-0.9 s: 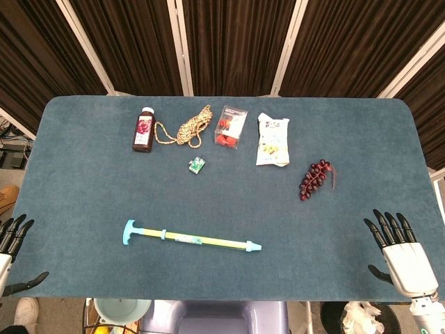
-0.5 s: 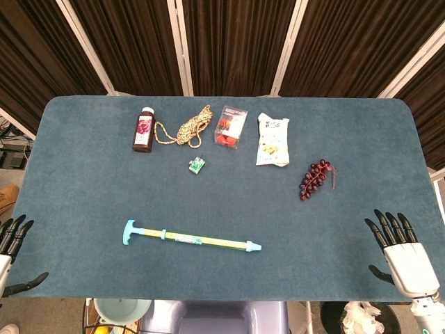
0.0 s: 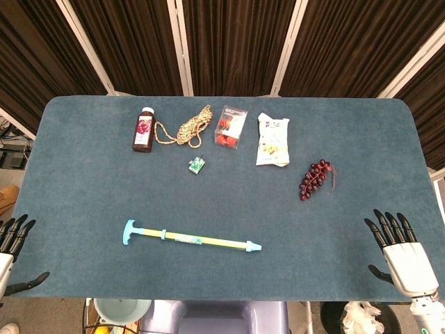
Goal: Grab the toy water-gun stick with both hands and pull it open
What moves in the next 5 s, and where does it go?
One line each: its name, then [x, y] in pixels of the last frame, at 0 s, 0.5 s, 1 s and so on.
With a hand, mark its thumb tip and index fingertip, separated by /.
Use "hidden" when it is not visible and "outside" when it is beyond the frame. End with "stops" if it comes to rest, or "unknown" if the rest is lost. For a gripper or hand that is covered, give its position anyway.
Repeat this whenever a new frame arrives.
blue and yellow toy water-gun stick: [191, 239] [191, 239] [191, 239] [191, 239] [191, 239] [191, 239] [191, 239] [191, 239] [188, 212] [204, 215] [225, 224]
left robot hand: [49, 273]/[35, 221] [50, 273]/[36, 221] [56, 270]/[44, 220] [84, 250]/[78, 215] [116, 238]/[115, 213] [136, 239]/[135, 215] [147, 238]/[145, 217] [151, 238]/[150, 220] [159, 234]/[157, 218] [176, 238]/[176, 223] [194, 244]/[195, 228]
right robot hand: [369, 266]/[364, 219] [369, 266]/[364, 219] [368, 266]/[364, 219] [368, 266]/[365, 219] [368, 264]/[365, 218] [367, 264]/[364, 218] [367, 263]/[363, 218] [366, 262]/[363, 217] [365, 262]/[362, 217] [365, 262]/[362, 219] [356, 258]/[355, 219]

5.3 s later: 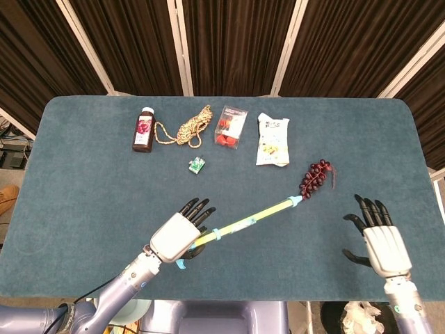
blue and yellow toy water-gun stick: [238, 226] [243, 225] [246, 228] [251, 232] [253, 235] [254, 235] [257, 232] [263, 226] [266, 223] [270, 215] [272, 212]
left robot hand: [204, 246]/[206, 230] [208, 245]/[209, 229] [210, 247]/[212, 231] [214, 251]/[215, 235] [216, 254]/[218, 237] [216, 254]/[218, 237] [210, 253]/[212, 236] [192, 250]/[192, 233] [176, 247]/[175, 230] [163, 252]/[171, 216] [139, 257]/[146, 207]
right robot hand: [343, 250]/[343, 218] [317, 236]/[322, 210] [302, 228]/[308, 205] [296, 225]/[303, 205] [293, 225]/[300, 207] [294, 226]/[300, 210] [307, 221]/[314, 206] [337, 213]/[345, 198] [354, 212]/[364, 197] [359, 218]/[376, 189] [352, 233]/[369, 189]

